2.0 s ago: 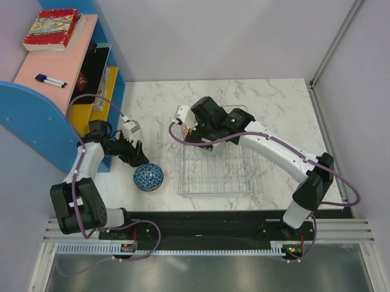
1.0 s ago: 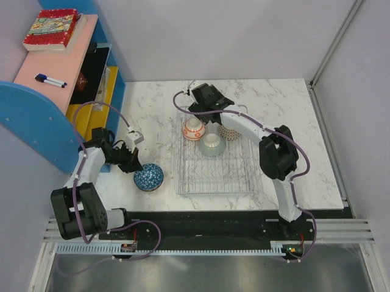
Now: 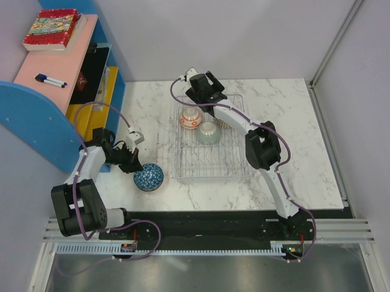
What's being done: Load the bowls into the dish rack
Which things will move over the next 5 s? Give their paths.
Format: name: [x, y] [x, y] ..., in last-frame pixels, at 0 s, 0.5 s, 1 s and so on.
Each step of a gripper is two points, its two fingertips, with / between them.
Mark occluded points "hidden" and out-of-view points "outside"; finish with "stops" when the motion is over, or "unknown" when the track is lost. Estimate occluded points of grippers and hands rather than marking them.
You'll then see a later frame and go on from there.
red diamond bowl with blue interior: [148, 177] [148, 177] [148, 176] [148, 176] [148, 177] [144, 178] [146, 171] [148, 163] [150, 150] [170, 139] [181, 133]
robot's left gripper: [142, 169]/[142, 169] [143, 168]/[143, 168] [140, 169]/[144, 173] [139, 166]/[142, 170] [136, 169]/[139, 172] [138, 170]/[138, 170] [138, 157]/[138, 157] [141, 158]/[141, 158] [143, 140]/[143, 140] [162, 124]/[162, 124] [178, 119]/[178, 119]
robot's right gripper: [206, 97]/[219, 85] [206, 97]/[219, 84] [212, 94]/[230, 82] [217, 99]/[235, 86] [218, 104]/[236, 91] [216, 104]/[235, 92] [214, 106]/[233, 94] [213, 109]/[231, 97] [202, 121]/[218, 109] [188, 125]/[199, 121] [194, 130]/[200, 132]

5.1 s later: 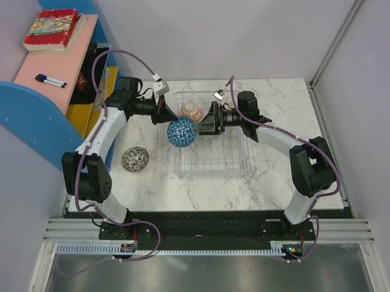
robot's left gripper: [178, 119]/[178, 119] [185, 121]/[185, 121] [186, 121]/[186, 121] [184, 122]/[184, 122] [182, 124]/[182, 124] [182, 125]/[182, 125] [183, 128]/[183, 128] [183, 129]/[183, 129] [182, 129]/[182, 129] [182, 126]/[185, 131] [179, 112]/[187, 123]
robot's right gripper: [195, 130]/[199, 133] [194, 128]/[198, 131] [194, 129]/[198, 132] [200, 125]/[210, 124] [199, 123]/[211, 110] [187, 154]/[190, 133] [183, 162]/[183, 142] [186, 158]/[185, 145] [187, 153]/[187, 153] [184, 154]/[184, 154] [182, 153]/[182, 153]

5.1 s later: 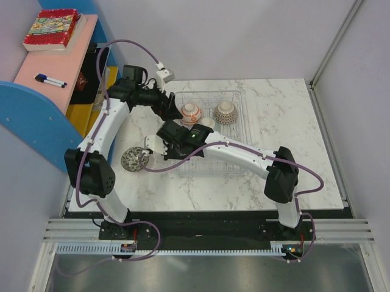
red diamond bowl with blue interior: hidden hidden [182, 130] [187, 135] [188, 142] [189, 140] [191, 134] [192, 133] [191, 137] [190, 140] [191, 140]
robot's left gripper: [173, 105]/[182, 116] [141, 115]/[153, 124] [136, 135]/[148, 144] [133, 137]/[145, 147] stops
robot's right gripper: [181, 152]/[181, 152] [186, 126]/[186, 126] [183, 128]/[183, 128] [192, 133]/[192, 133] [191, 140]/[191, 140] [194, 133]/[194, 133] [196, 130]/[196, 130] [195, 128]/[195, 128] [193, 131]/[193, 131] [194, 135]/[194, 135] [193, 134]/[194, 136]

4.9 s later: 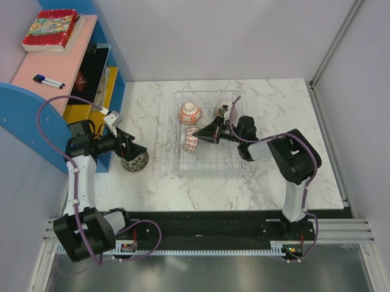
robot's left gripper: [134, 138]/[145, 148] [135, 138]/[146, 148] [135, 138]/[146, 148] [134, 139]/[145, 149] [122, 152]/[138, 158] [117, 151]/[133, 158] [118, 141]/[135, 150] [114, 139]/[131, 147] [122, 146]/[138, 155] [134, 148]/[147, 160] [127, 135]/[140, 147]
robot's right gripper: [194, 135]/[194, 135] [195, 134]/[196, 136] [198, 136]/[201, 140] [199, 126]/[208, 129] [204, 119]/[215, 118] [203, 118]/[213, 112] [180, 141]/[184, 127] [178, 149]/[180, 135] [181, 144]/[184, 128] [185, 142]/[189, 127] [190, 141]/[194, 126]

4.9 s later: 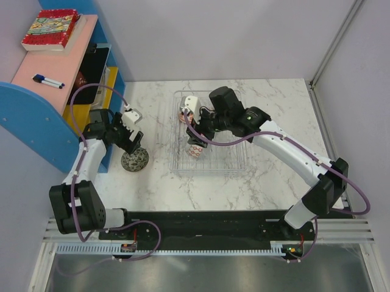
pink bowl with dark floral interior: [135, 159] [135, 159] [139, 155] [146, 154] [147, 141] [164, 142] [174, 146] hidden hidden [175, 150] [176, 150]
robot's left gripper: [126, 132]/[140, 145] [129, 142]/[139, 154] [136, 147]/[136, 147] [143, 144]/[143, 144] [141, 129]/[141, 129] [168, 132]/[168, 132] [176, 138]/[176, 138] [176, 139]/[176, 139] [177, 139]/[177, 139] [176, 140]/[176, 140] [176, 133]/[180, 145]
robot's right gripper: [189, 142]/[193, 126] [192, 141]/[196, 126] [192, 141]/[196, 127] [190, 144]/[194, 130] [187, 155]/[190, 137] [176, 171]/[174, 147] [178, 169]/[176, 154] [180, 167]/[178, 156] [180, 166]/[179, 160] [178, 167]/[178, 165] [177, 167]/[176, 165]

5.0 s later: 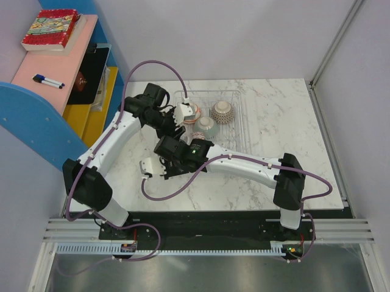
pink bowl with dark floral interior: [175, 150] [176, 152] hidden [220, 105] [218, 118] [218, 131] [220, 135] [221, 136] [222, 139] [226, 142] [228, 143]
robot's left gripper: [175, 133]/[179, 145] [167, 107]/[179, 125] [136, 105]/[154, 116] [136, 117]/[153, 126] [140, 123]/[155, 131] stops
robot's right gripper: [176, 166]/[176, 165] [178, 166]/[178, 165] [179, 150]/[179, 149] [208, 118]/[209, 117] [216, 122]/[216, 122] [218, 132]/[218, 132] [219, 134]/[219, 134] [221, 134]/[221, 134] [223, 135]/[223, 135] [225, 132]/[226, 135] [224, 130]/[230, 133]

